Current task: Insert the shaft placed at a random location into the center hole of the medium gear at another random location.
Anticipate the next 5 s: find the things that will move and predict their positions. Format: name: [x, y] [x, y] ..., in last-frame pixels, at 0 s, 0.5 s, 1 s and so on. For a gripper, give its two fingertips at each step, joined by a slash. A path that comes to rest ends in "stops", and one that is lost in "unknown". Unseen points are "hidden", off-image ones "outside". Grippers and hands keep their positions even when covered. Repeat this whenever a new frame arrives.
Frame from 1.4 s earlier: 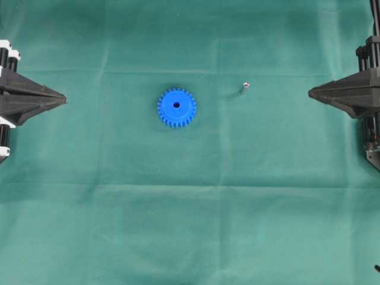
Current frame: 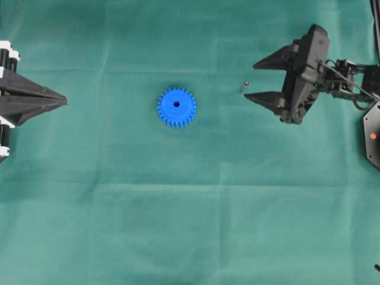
small metal shaft: [245, 88] [245, 88] [244, 88] [244, 88] [245, 81] [246, 77] [224, 80] [185, 91] [176, 95] [175, 101] [176, 102]
robot's right gripper: [242, 97]/[251, 63] [238, 98]/[247, 67] [238, 89]/[242, 75] [237, 84]/[238, 80] [241, 74]/[242, 70] [243, 72]/[244, 67] [219, 76]/[220, 71] [178, 88]/[179, 83] [170, 90]/[171, 85] [168, 97]/[169, 92] [168, 97]/[169, 92]

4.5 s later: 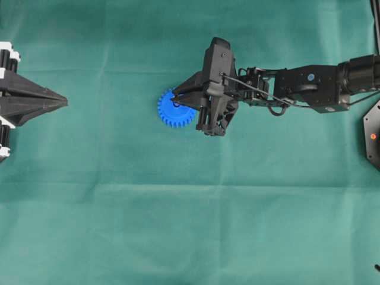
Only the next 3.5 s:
robot's right gripper: [168, 97]/[169, 92] [168, 97]/[169, 92] [169, 102]/[170, 97] [169, 103]/[170, 98] [169, 105]/[170, 95] [167, 117]/[172, 84] [169, 107]/[174, 72] [181, 111]/[186, 76]

